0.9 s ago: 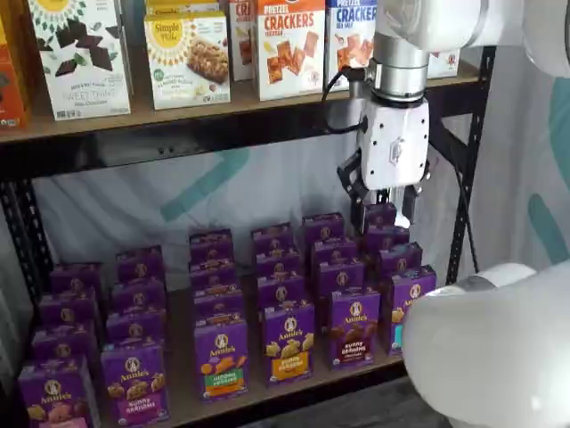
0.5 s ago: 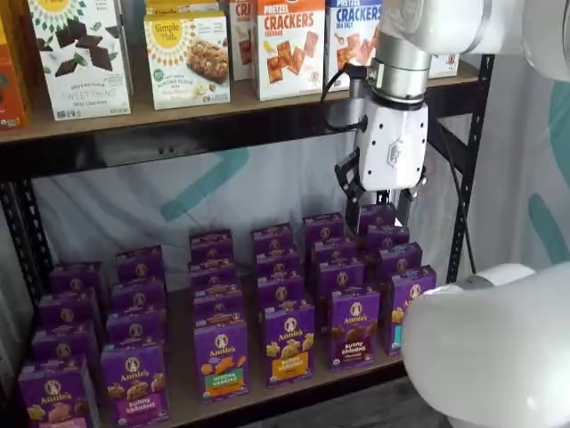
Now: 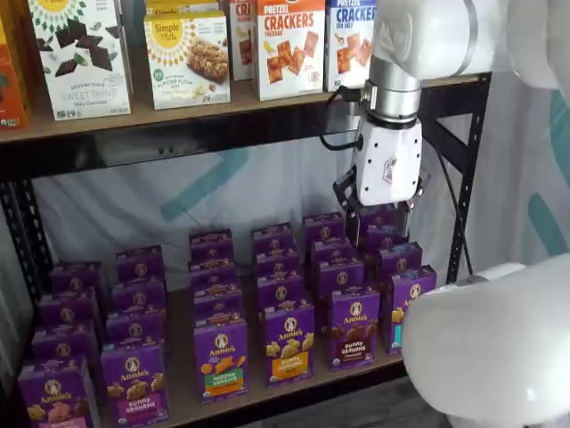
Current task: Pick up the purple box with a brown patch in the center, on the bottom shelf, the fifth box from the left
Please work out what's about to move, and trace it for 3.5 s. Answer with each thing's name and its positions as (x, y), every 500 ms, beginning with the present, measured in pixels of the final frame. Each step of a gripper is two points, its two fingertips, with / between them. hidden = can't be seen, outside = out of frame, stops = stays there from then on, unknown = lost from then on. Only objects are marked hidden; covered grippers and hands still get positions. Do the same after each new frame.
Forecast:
white robot gripper with black fingers: (354, 247)/(403, 237) (347, 278)/(392, 268) (343, 299)/(385, 291) (343, 311)/(384, 303) (339, 320)/(378, 312) (327, 324)/(363, 315) (328, 316)/(362, 309) (330, 310)/(365, 302)

